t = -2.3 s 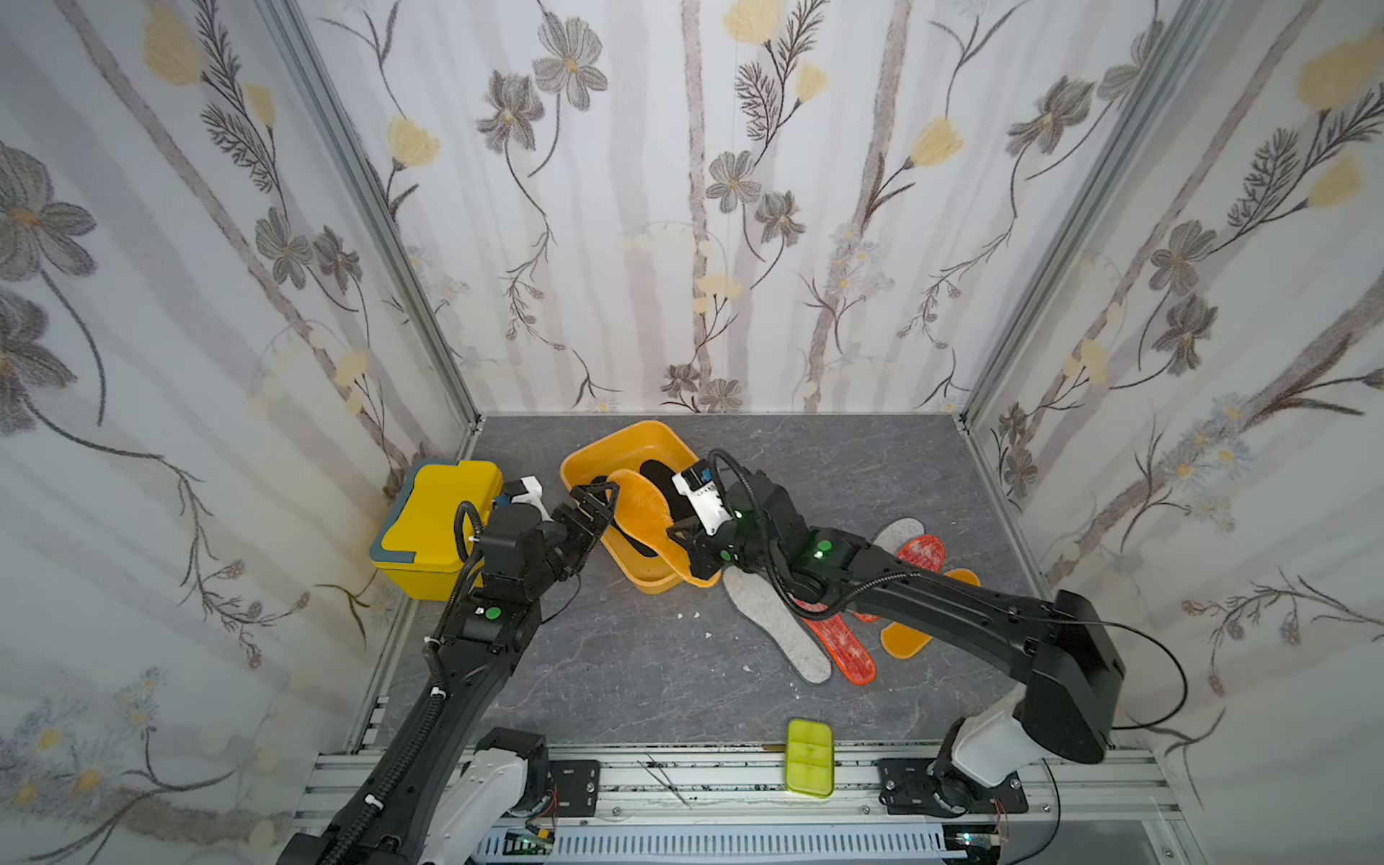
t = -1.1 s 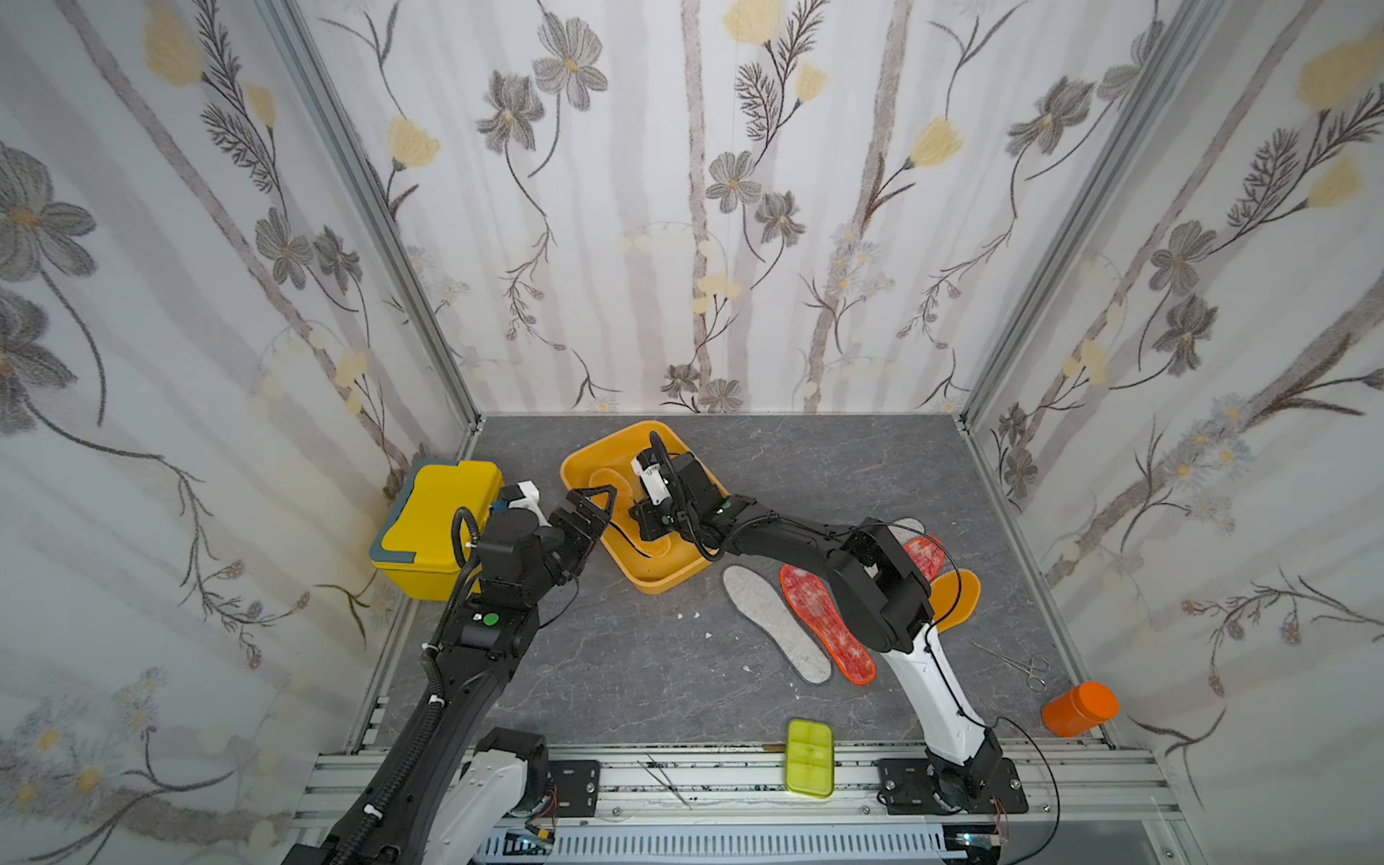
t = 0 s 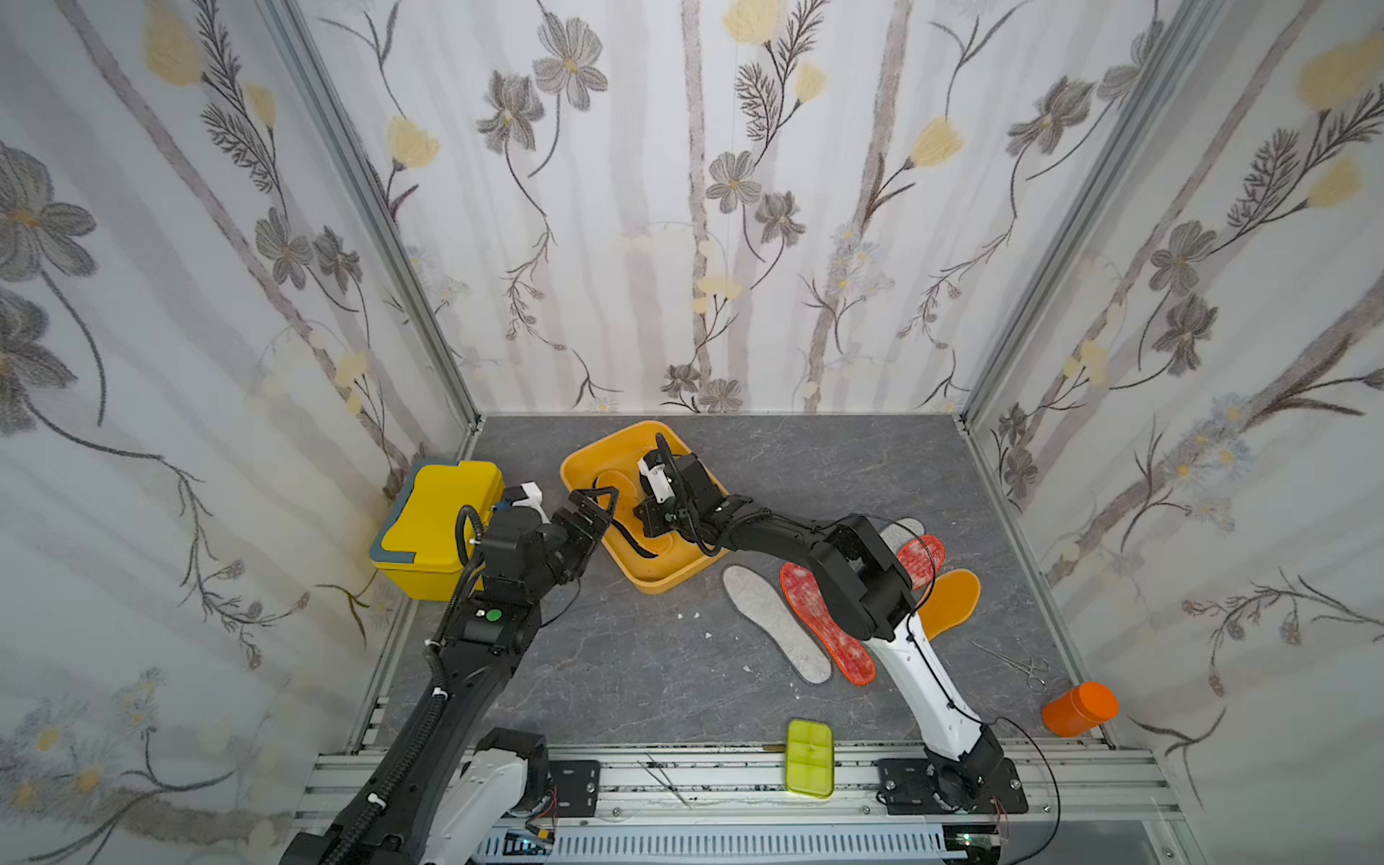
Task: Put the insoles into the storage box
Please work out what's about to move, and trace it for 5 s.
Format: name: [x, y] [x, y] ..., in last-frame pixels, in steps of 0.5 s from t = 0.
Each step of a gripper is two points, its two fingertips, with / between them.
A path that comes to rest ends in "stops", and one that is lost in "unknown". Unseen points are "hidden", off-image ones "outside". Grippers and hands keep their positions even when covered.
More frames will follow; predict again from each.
robot's right gripper: [636, 510]/[637, 510] [635, 512]/[638, 511] [630, 508]/[641, 504] [627, 493]/[642, 489] [655, 512]/[672, 507] [657, 524]/[675, 521] [651, 529]/[667, 526] [650, 531]/[667, 528] [652, 531]/[669, 527] [644, 535]/[660, 532] [663, 494]/[682, 490]

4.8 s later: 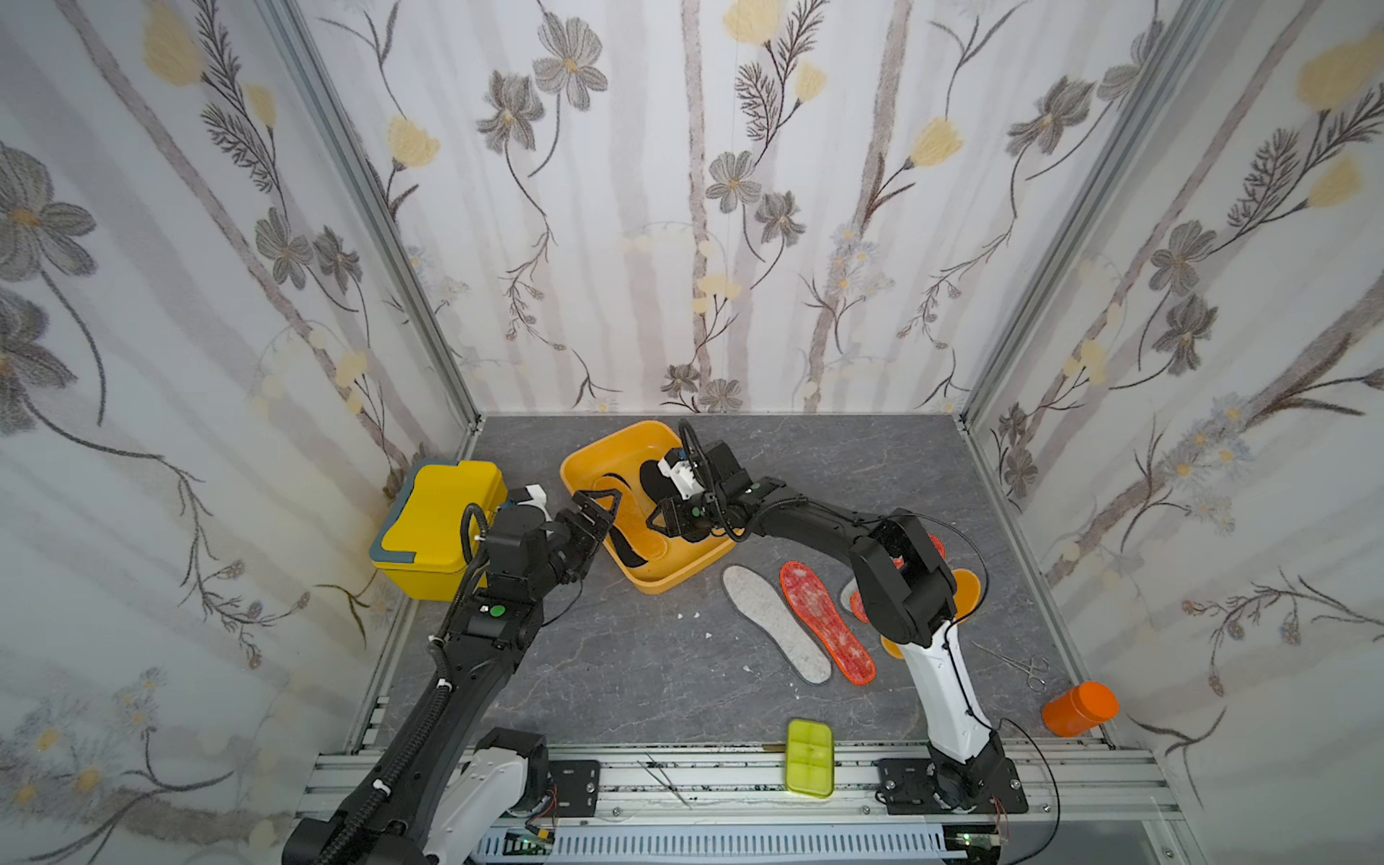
yellow insole: [932, 612] [932, 612] [932, 612] [932, 612] [932, 610] [929, 602] [928, 596] [928, 593] [928, 590] [909, 555] [863, 473]
robot's left gripper: [598, 534]/[618, 493] [606, 528]/[628, 489] [615, 517]/[640, 479] [617, 516]/[642, 479] [617, 516]/[642, 480] [612, 516]/[638, 479] stops
robot's right gripper: [648, 522]/[666, 518] [772, 469]/[798, 472] [904, 577]/[933, 599] [918, 620]/[944, 647] [919, 618]/[942, 641] [926, 610]/[940, 623] [931, 610]/[936, 615] [927, 619]/[928, 620] [931, 603]/[932, 604] [936, 581]/[936, 581] [890, 476]/[890, 476]

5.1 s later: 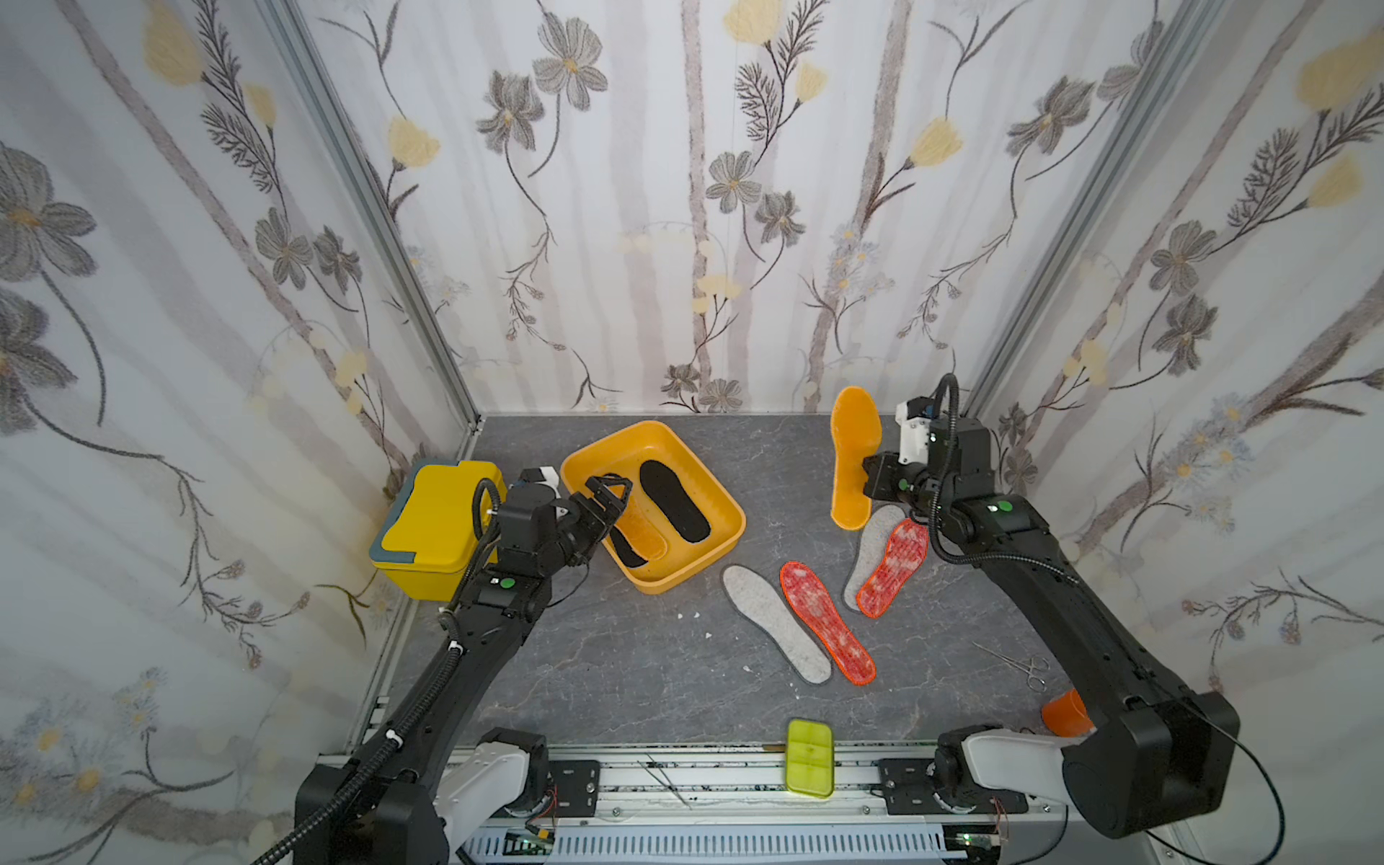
yellow insole: [854, 456] [750, 439] [694, 456] [672, 479] [672, 489] [672, 495] stops
robot's right gripper: [866, 462]/[867, 462] [751, 429]/[752, 429] [706, 454]/[706, 454] [685, 473]/[685, 473] [683, 487]/[684, 487] [684, 491]/[684, 491] [684, 498]/[684, 498] [679, 497]/[690, 491] [677, 437]/[694, 429] [807, 474]/[837, 477] [873, 550]/[904, 568]

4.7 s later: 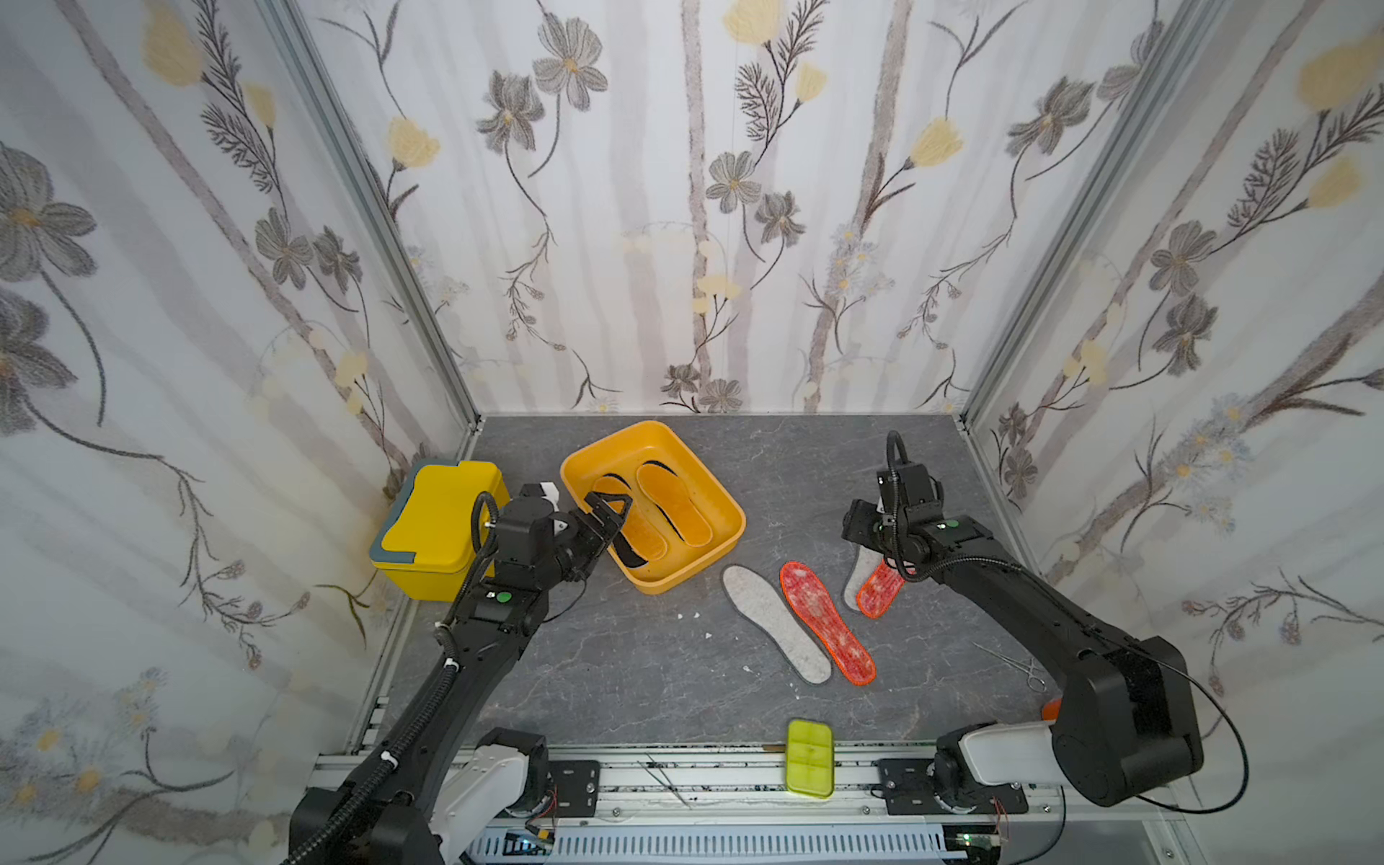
red patterned insole: [893, 567] [893, 567] [893, 565] [890, 556] [893, 556] [897, 558] [897, 560] [895, 554] [893, 547] [903, 523] [865, 473]
robot's right gripper: [846, 518]/[877, 529] [876, 560]/[907, 578] [868, 558]/[896, 574] [874, 559]/[888, 568] [881, 560]/[887, 563] [896, 544]/[899, 546] [887, 550]/[906, 561] [886, 558]/[901, 567] [893, 558]/[896, 560] [906, 548]/[907, 548] [885, 478]/[885, 478]

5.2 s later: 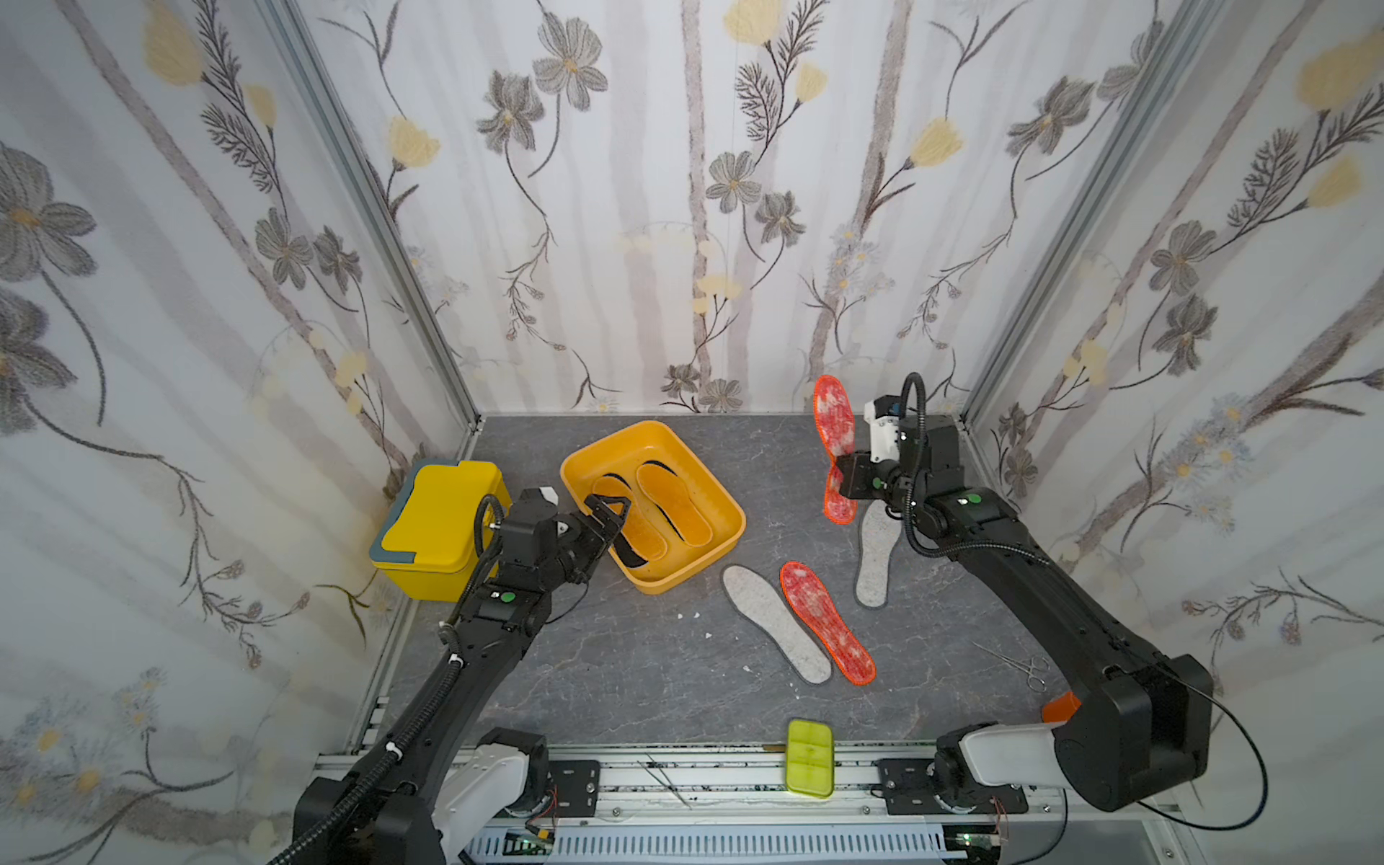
red patterned insole: [835, 445] [718, 456] [676, 480] [679, 496] [679, 497] [672, 489] [653, 491] [647, 494] [634, 517] stops
robot's right gripper: [841, 460]/[841, 460] [723, 465]/[723, 465] [684, 485]/[684, 485] [685, 502]/[686, 502] [685, 504]/[685, 504] [681, 492]/[681, 492] [661, 493]/[661, 493] [652, 500]/[652, 500] [642, 523]/[642, 523] stops

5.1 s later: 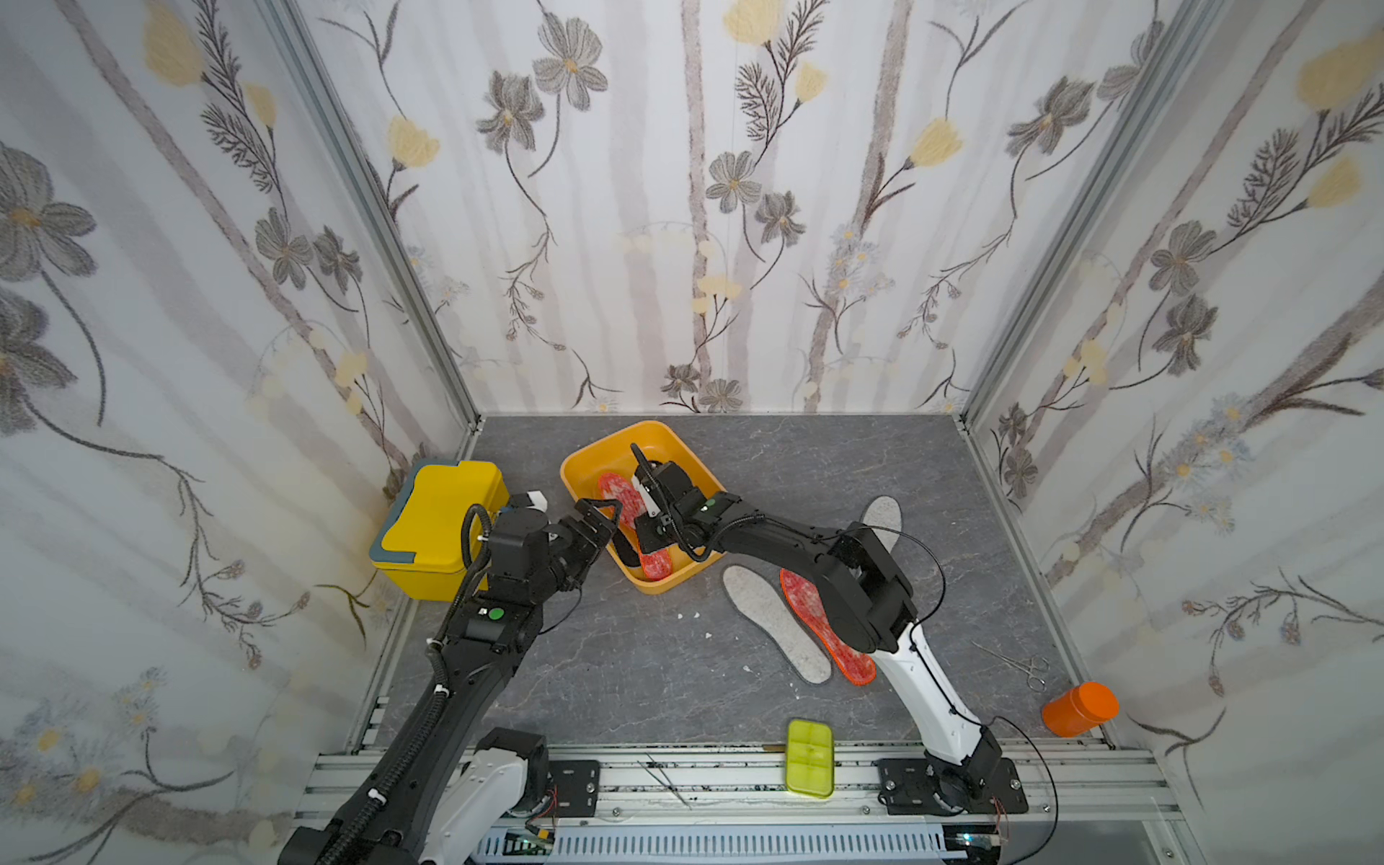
red patterned insole: [826, 623] [826, 623] [826, 623] [826, 623] [826, 623] [826, 623] [826, 618] [825, 604] [829, 605] [837, 600] [841, 587]
robot's right gripper: [641, 529]/[641, 529] [637, 532]/[642, 530] [634, 532]/[645, 528] [639, 501]/[660, 495] [748, 513]/[774, 508] [815, 607]/[844, 605] [819, 626]/[846, 625] [820, 617]/[834, 616] [825, 616]/[832, 616] [833, 611]/[836, 611] [839, 597]/[841, 597]

